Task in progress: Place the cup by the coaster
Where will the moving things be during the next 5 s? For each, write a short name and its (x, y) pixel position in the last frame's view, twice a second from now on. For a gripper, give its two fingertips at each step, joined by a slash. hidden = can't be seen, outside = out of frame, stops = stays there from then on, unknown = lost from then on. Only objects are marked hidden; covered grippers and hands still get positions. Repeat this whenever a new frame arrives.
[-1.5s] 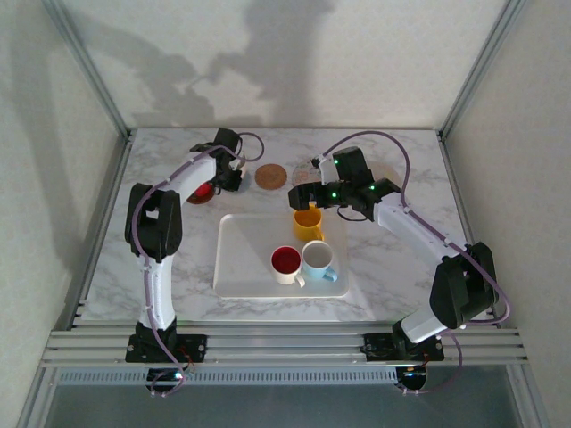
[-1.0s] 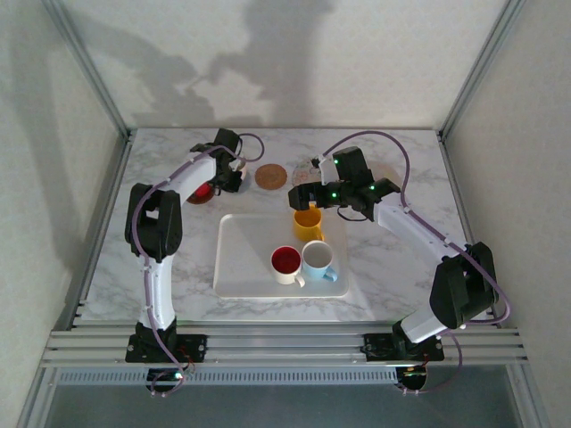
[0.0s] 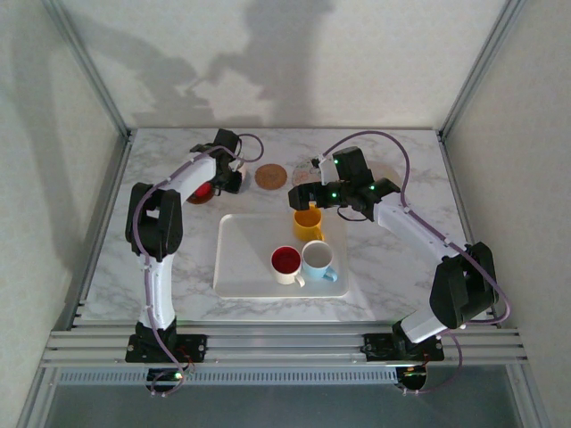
robot's left gripper: (225, 185)/(234, 188) (221, 180)/(237, 184) (212, 158)/(237, 163) (213, 166)/(245, 176) (216, 196)/(244, 212) (228, 222)/(251, 242) (228, 229)/(250, 251) stops
robot's right gripper: (291, 199)/(316, 195) (291, 199)/(316, 194) (296, 198)/(321, 193) (311, 218)/(338, 211) (326, 253)/(355, 248) (332, 273)/(359, 270) (324, 277)/(348, 273) (322, 277)/(342, 273) (321, 277)/(335, 272) (323, 276)/(331, 273) (325, 276)/(329, 274)

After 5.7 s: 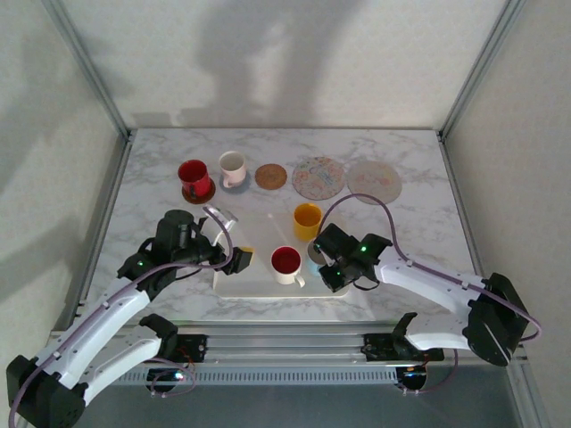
light blue mug: (321, 259) (311, 230) (290, 196) (278, 174) (267, 168) (272, 164) stops
robot's left gripper: (230, 228)/(252, 249) (221, 216)/(246, 235) (220, 196)/(248, 210) (216, 193)/(244, 205) (215, 194)/(242, 205) (219, 199)/(245, 210) stops
robot's right gripper: (330, 279)/(334, 277) (323, 255)/(327, 253) (296, 219)/(300, 217) (286, 196)/(290, 194) (274, 188)/(278, 186) (280, 182)/(283, 181) (278, 180)/(281, 178) (277, 180)/(281, 179) (279, 181)/(282, 180) (278, 180)/(282, 178) (275, 180)/(284, 176)

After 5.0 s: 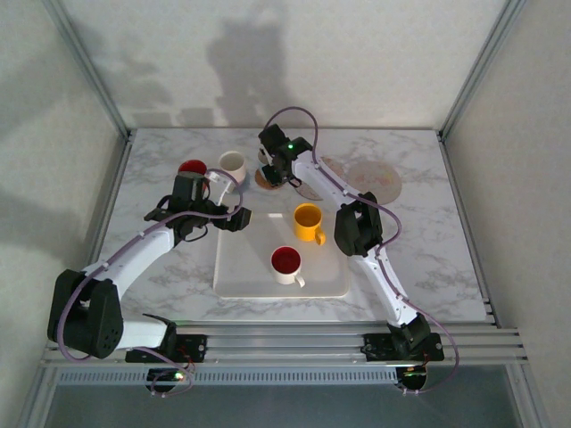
robot's left gripper: (222, 201)/(248, 212) (221, 201)/(247, 212) (217, 194)/(243, 207) (209, 191)/(236, 207) (216, 213)/(241, 232) (222, 222)/(244, 244) (226, 229)/(246, 253) (227, 235)/(245, 261) stops
robot's right gripper: (275, 180)/(284, 176) (269, 177)/(292, 168) (271, 171)/(300, 158) (283, 190)/(314, 176) (296, 228)/(326, 214) (307, 262)/(335, 248) (297, 284)/(322, 271) (289, 287)/(309, 278) (293, 286)/(306, 279) (294, 286)/(303, 281) (295, 283)/(300, 280)

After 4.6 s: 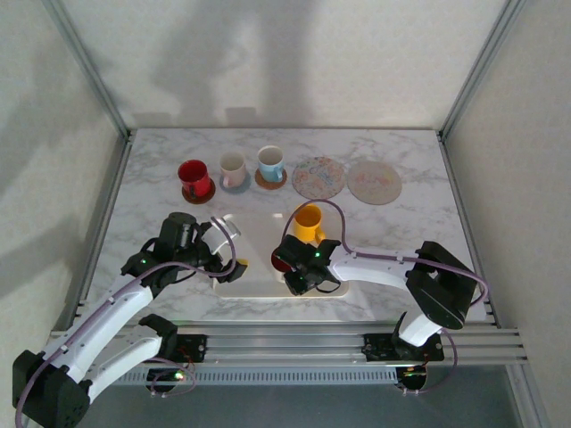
white mug with red interior: (286, 265) (285, 261) (283, 258) (269, 237) (282, 208) (309, 185) (325, 173) (325, 168) (322, 166) stops
robot's left gripper: (227, 235)/(246, 261) (226, 235)/(245, 261) (223, 228)/(244, 254) (220, 217)/(244, 241) (217, 204)/(243, 225) (221, 192)/(249, 210) (230, 191)/(257, 208) (239, 186)/(265, 202) (243, 188)/(268, 204) stops
robot's right gripper: (295, 285)/(302, 281) (296, 283)/(301, 281) (295, 281)/(299, 278) (281, 258)/(285, 255) (289, 232)/(293, 230) (316, 205)/(321, 204) (329, 199)/(334, 198) (325, 190)/(330, 189) (323, 186)/(327, 185) stops

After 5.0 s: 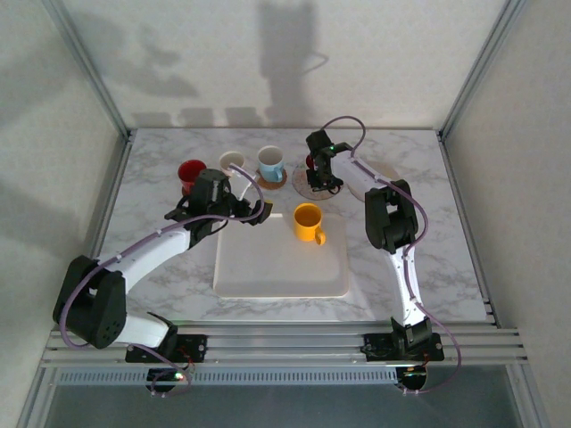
robot's left gripper: (245, 185)/(269, 202) (240, 189)/(265, 207) (231, 180)/(258, 199) (218, 185)/(247, 205) (225, 208)/(250, 231) (240, 219)/(262, 242) (248, 219)/(268, 242) (250, 221)/(270, 244) (250, 221)/(270, 244) (249, 220)/(270, 243) (247, 216)/(268, 239)
robot's right gripper: (319, 187)/(324, 186) (313, 192)/(331, 190) (306, 179)/(335, 177) (305, 177)/(336, 173) (312, 211)/(343, 204) (314, 233)/(339, 229) (311, 242)/(329, 239) (313, 245)/(324, 242) (315, 242)/(320, 241) stops

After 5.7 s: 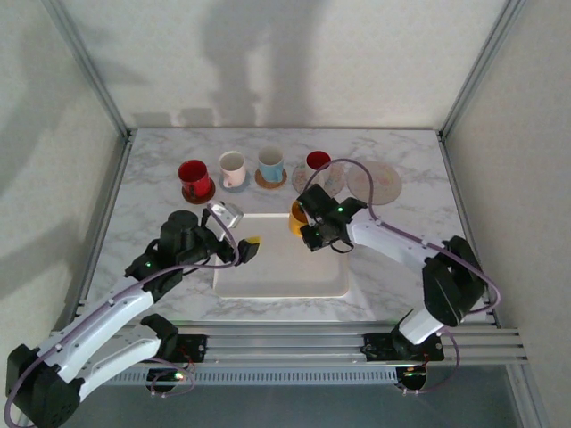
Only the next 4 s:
yellow mug: (304, 218) (324, 207) (344, 196) (362, 188) (380, 181) (382, 177) (380, 172) stops
robot's left gripper: (235, 213)/(258, 236) (230, 199)/(257, 220) (245, 185)/(271, 205) (264, 181)/(288, 201) (282, 179)/(303, 200) (292, 182)/(312, 203) stops
robot's right gripper: (312, 240)/(316, 238) (321, 229)/(325, 227) (346, 218)/(351, 217) (363, 216)/(367, 215) (377, 207)/(382, 208) (379, 195)/(383, 195) (376, 190)/(380, 190) stops

